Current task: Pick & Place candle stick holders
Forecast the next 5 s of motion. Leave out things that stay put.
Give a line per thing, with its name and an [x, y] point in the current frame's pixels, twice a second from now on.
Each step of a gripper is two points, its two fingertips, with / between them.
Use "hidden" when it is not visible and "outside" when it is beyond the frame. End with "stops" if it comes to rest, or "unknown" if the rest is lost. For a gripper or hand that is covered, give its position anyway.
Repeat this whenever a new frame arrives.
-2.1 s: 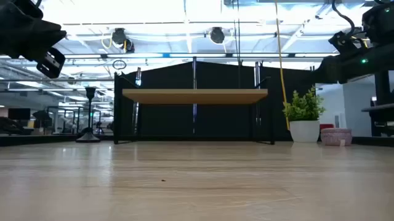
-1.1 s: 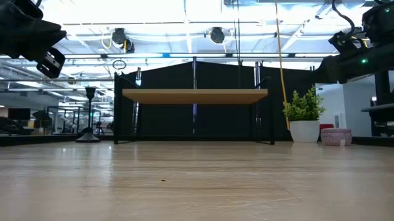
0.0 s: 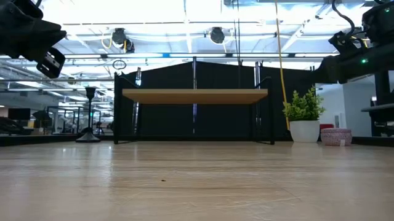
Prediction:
robot's left gripper: [62, 33]/[58, 29] [62, 33]/[58, 29] [62, 33]/[58, 29] [67, 35]/[64, 32] [70, 37]/[67, 34] stops
robot's right gripper: [301, 81]/[304, 81] [301, 81]/[304, 81] [301, 81]/[304, 81] [300, 80]/[304, 82] [300, 74]/[303, 81] [296, 57]/[296, 66] [303, 35]/[303, 38] [316, 66]/[316, 66] [335, 86]/[336, 86] [331, 88]/[340, 91] [326, 89]/[346, 93]

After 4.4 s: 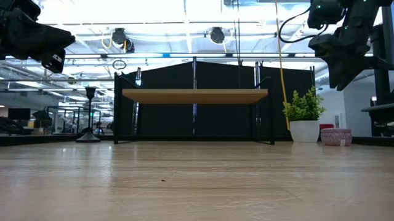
robot's right gripper: [332, 88]/[338, 90] [327, 89]/[345, 93] [321, 96]/[345, 99] [320, 98]/[342, 101] [313, 97]/[337, 101] [314, 98]/[340, 100] [319, 101]/[350, 102] [325, 121]/[360, 121] [313, 126]/[347, 130] [318, 133]/[353, 136] [320, 140]/[356, 145]

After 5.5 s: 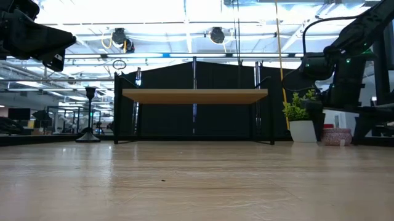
pink patterned candle holder: [336, 137] [336, 137] [336, 137] [337, 136] [345, 137] [345, 137] [345, 137] [345, 137] [347, 137] [355, 138] [355, 138]
robot's right gripper: [317, 140]/[352, 145] [313, 138]/[347, 144] [314, 139]/[348, 144] [318, 139]/[343, 143] [320, 140]/[342, 143] [318, 140]/[348, 145] [323, 141]/[354, 146] [330, 143]/[362, 147] [336, 144]/[363, 147] [337, 144]/[365, 147] [349, 151]/[382, 153]

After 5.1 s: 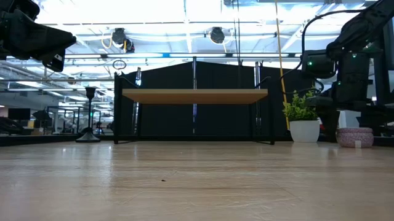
pink patterned candle holder: [355, 138] [355, 138] [356, 138] [356, 137] [356, 136] [315, 100] [276, 64] [245, 25] [231, 31] [225, 49] [232, 72]
robot's right gripper: [357, 158]/[393, 159] [366, 160]/outside [368, 160]/outside [364, 158]/outside [337, 137]/[369, 145] [302, 105]/[326, 118] [256, 48]/[268, 72] [233, 10]/[237, 37] [218, 15]/[228, 35] [215, 47]/[228, 59] [222, 73]/[237, 80]

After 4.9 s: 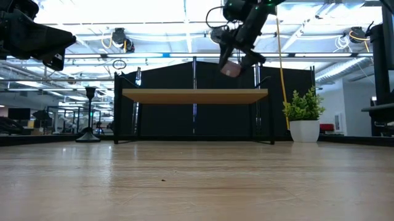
pink patterned candle holder: [231, 69] [236, 83] [236, 83] [237, 84] [237, 84] [237, 84] [237, 85] [238, 87] stops
robot's right gripper: [221, 69]/[236, 77] [226, 84]/[241, 89] [226, 84]/[240, 89] [228, 85]/[242, 90] [228, 85]/[242, 90] [228, 85]/[242, 90] [228, 89]/[241, 93] [227, 91]/[240, 94] [228, 92]/[241, 94] [228, 92]/[242, 94] [226, 86]/[240, 89]

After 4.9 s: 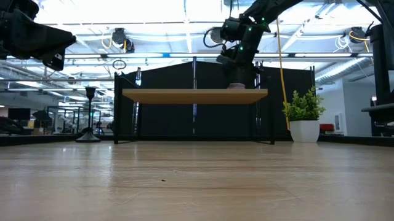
robot's left gripper: [73, 38]/[70, 36] [73, 38]/[70, 36] [73, 38]/[70, 36] [73, 22]/[70, 18] [73, 13]/[70, 9] [76, 13]/[74, 9] outside outside outside outside outside
robot's right gripper: [225, 88]/[240, 91] [229, 62]/[245, 69] [238, 31]/[249, 39] [240, 10]/[243, 12] [249, 4]/[249, 4] [267, 7]/[267, 7] [285, 23]/[285, 23] [293, 34]/[293, 34] [293, 35]/[293, 35] [293, 36]/[293, 36] [293, 62]/[293, 62]

